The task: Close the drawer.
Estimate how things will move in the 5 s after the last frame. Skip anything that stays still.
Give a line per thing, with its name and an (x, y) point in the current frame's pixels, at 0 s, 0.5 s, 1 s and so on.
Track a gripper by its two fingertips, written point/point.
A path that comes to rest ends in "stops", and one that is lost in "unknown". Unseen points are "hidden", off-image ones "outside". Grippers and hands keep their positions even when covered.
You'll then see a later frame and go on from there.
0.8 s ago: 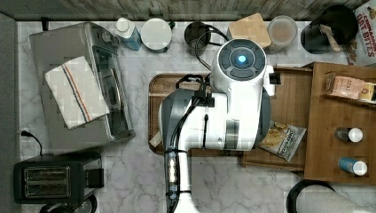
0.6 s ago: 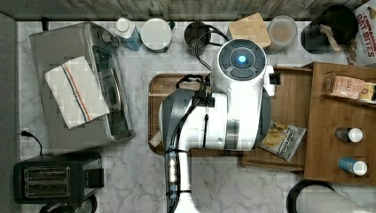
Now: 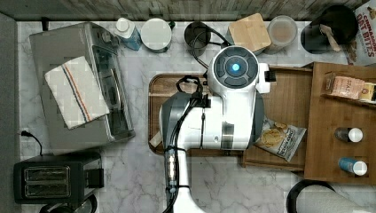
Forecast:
wooden drawer with black handle: (277, 117) (277, 117) (277, 117) (277, 117) (277, 117) (279, 117) (295, 118) (321, 120) (328, 120) stops
gray bag of potato chips: (277, 136) (277, 136) (277, 136) (277, 136) (277, 136) (278, 136) (293, 137) hidden hidden hidden hidden
gripper: (225, 94)/(221, 91) (229, 96)/(224, 95) (219, 85)/(214, 84) (216, 95)/(211, 94) (217, 104)/(213, 104) (225, 108)/(221, 108) (244, 110)/(240, 111) (271, 112)/(267, 113) (290, 113)/(285, 112) stops

